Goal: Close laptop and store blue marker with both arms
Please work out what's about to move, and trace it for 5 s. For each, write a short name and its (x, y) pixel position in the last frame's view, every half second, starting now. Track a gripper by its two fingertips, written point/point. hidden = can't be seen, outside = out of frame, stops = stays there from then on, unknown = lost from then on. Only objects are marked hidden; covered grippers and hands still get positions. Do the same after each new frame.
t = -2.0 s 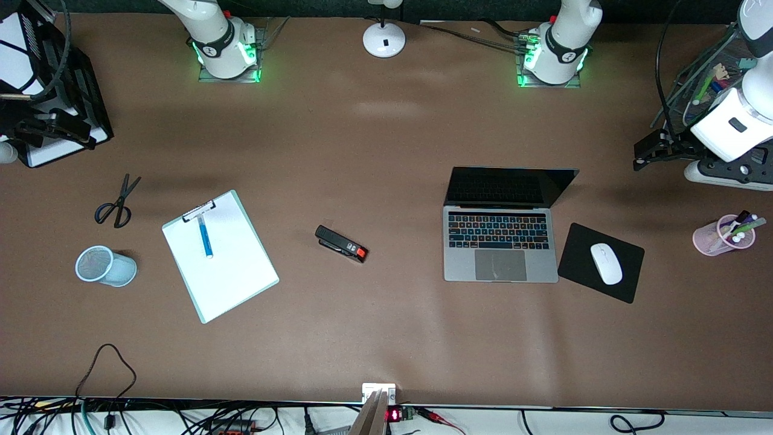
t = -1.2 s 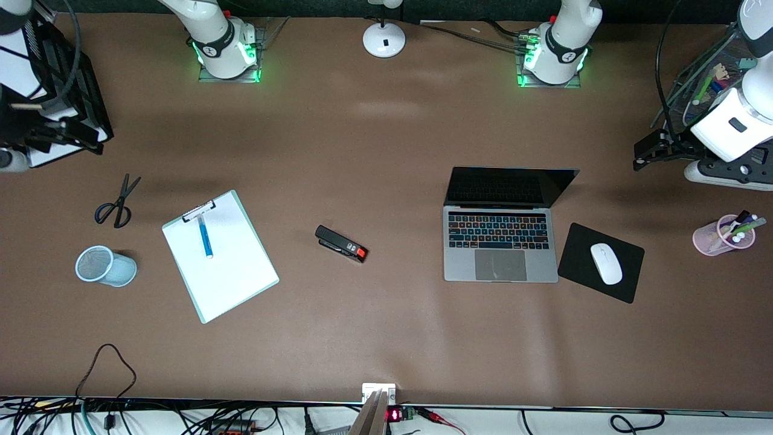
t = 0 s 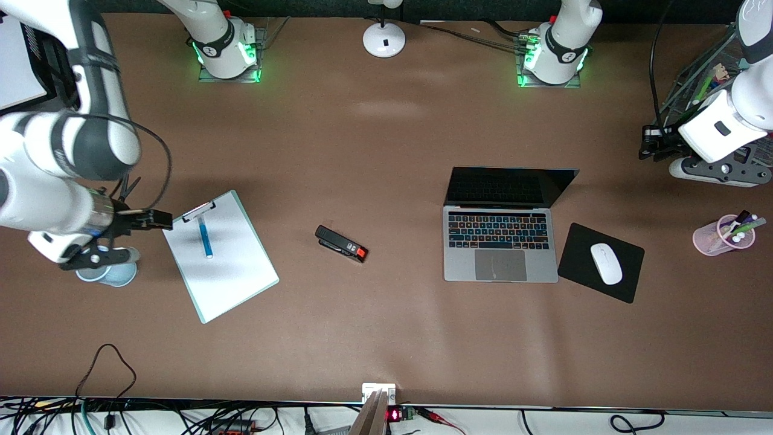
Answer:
silver laptop: (504, 225) (504, 225) (504, 225) (504, 225) (504, 225) (504, 225) (503, 226) (502, 231) (501, 237) (500, 243) (500, 244)
robot's left gripper: (639, 155)/(655, 157) (627, 145)/(628, 145) (576, 127)/(576, 127) (543, 132)/(543, 132) (523, 140)/(523, 140) (509, 147)/(510, 147) (514, 167)/(514, 167) (524, 181)/(524, 182) (519, 205)/(520, 205) (515, 222)/(515, 222) (513, 233)/(513, 233)
robot's right gripper: (128, 231)/(167, 226) (160, 247)/(196, 238) (173, 257)/(206, 247) (183, 259)/(213, 249) (191, 254)/(212, 247) (195, 253)/(211, 247) (197, 252)/(211, 247) (198, 253)/(210, 248) (201, 253)/(210, 250) (203, 253)/(209, 251) (200, 264)/(206, 261)

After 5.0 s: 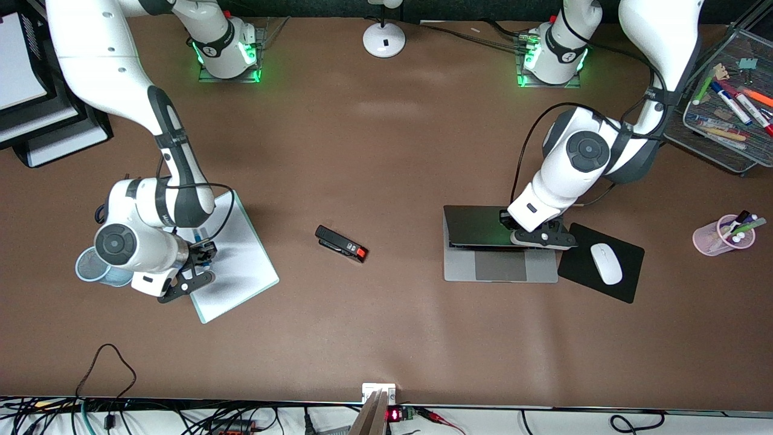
blue marker: (199, 239) (175, 236) (146, 241) (116, 247) (89, 251) (70, 250) (66, 253) (69, 255) (77, 256) (84, 257) (89, 259)
robot's left gripper: (513, 233)/(514, 233) (509, 241)/(509, 241) (506, 247)/(506, 247) (501, 253)/(502, 253) (499, 257)/(499, 257) (500, 258)/(501, 258) (510, 258)/(510, 258) (529, 239)/(530, 239) (539, 214)/(551, 216) (540, 189)/(579, 198) (565, 167)/(609, 177)
robot's right gripper: (201, 263)/(206, 260) (185, 262)/(191, 257) (172, 262)/(178, 256) (133, 262)/(138, 255) (103, 256)/(107, 248) (83, 252)/(87, 244) (76, 256)/(80, 248) (73, 258)/(77, 251) (79, 259)/(82, 251) (85, 258)/(88, 251) (91, 258)/(94, 252)

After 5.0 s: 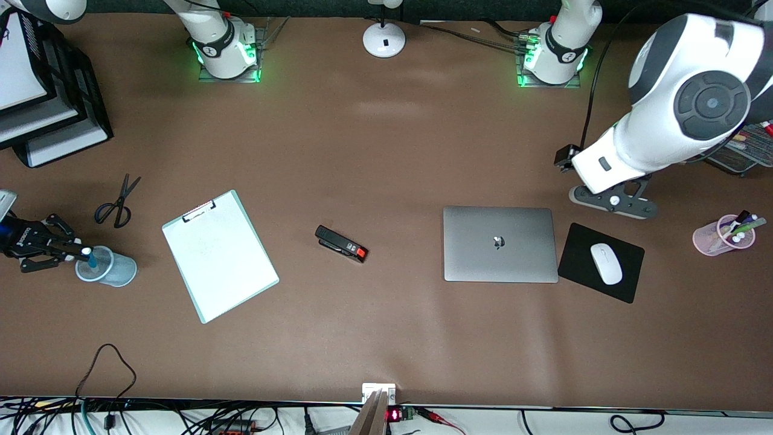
blue marker: (89, 259) (90, 259) (93, 260) (97, 262) (98, 263) (102, 263) stops
robot's left gripper: (564, 168)/(608, 179) (589, 156)/(636, 163) (633, 157)/(681, 161) (630, 159)/(678, 164) (629, 158)/(678, 164) (623, 157)/(671, 164) stops
robot's right gripper: (91, 258)/(94, 252) (89, 259)/(92, 253) (95, 261)/(97, 255) (98, 265)/(100, 259) (101, 266)/(104, 260) (105, 265)/(107, 258) (104, 265)/(107, 257) (94, 271)/(107, 240) (75, 261)/(88, 225) (53, 244)/(66, 204) (61, 232)/(75, 192)

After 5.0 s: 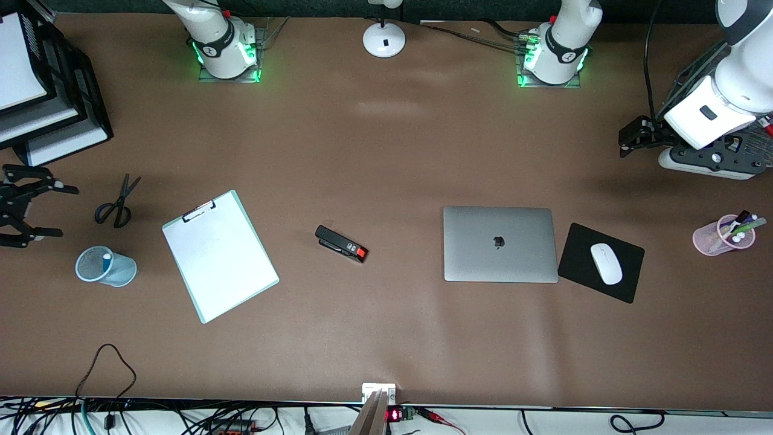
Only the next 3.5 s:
robot's right gripper: (63, 232)/(78, 193) (98, 226)/(121, 194) (124, 209)/(160, 190) (96, 179)/(139, 178) (37, 196)/(89, 197) (20, 182)/(70, 184) (31, 172)/(80, 173) (25, 156)/(74, 157)

